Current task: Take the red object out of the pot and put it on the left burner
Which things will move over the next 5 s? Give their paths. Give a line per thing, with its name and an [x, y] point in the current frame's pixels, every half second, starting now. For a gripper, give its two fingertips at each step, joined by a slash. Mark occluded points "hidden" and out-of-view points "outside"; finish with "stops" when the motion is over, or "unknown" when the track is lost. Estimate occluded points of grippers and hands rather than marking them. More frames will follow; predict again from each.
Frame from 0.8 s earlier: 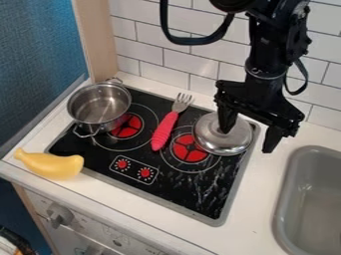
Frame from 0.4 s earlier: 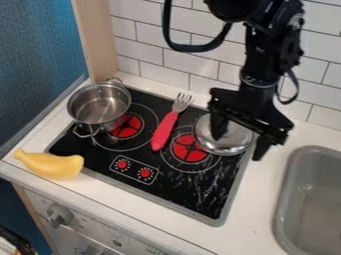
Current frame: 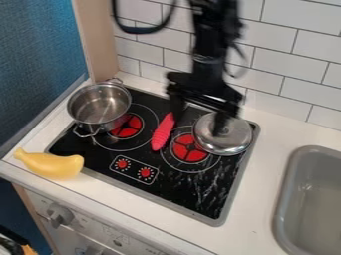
fork with red handle: [170, 122] [170, 122] [170, 122] [170, 121] [169, 121] [166, 121] [163, 118] [173, 149] [180, 169] [184, 182] [188, 194]
black robot gripper: [176, 122]/[215, 136] [144, 113]/[185, 127] [139, 119]/[176, 131] [140, 129]/[174, 139] [145, 131]/[173, 139] [149, 130]/[169, 137] [149, 124]/[169, 133] [162, 160]/[187, 161] [172, 184]/[195, 177] [180, 197]/[199, 184] [188, 210]/[202, 192]

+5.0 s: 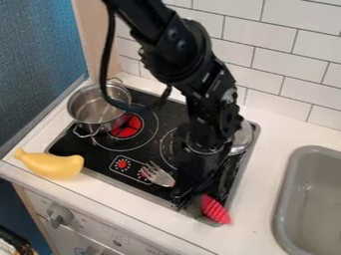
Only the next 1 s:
black robot gripper: [188, 210]/[202, 192] [180, 191]/[212, 179] [168, 171]/[214, 169]

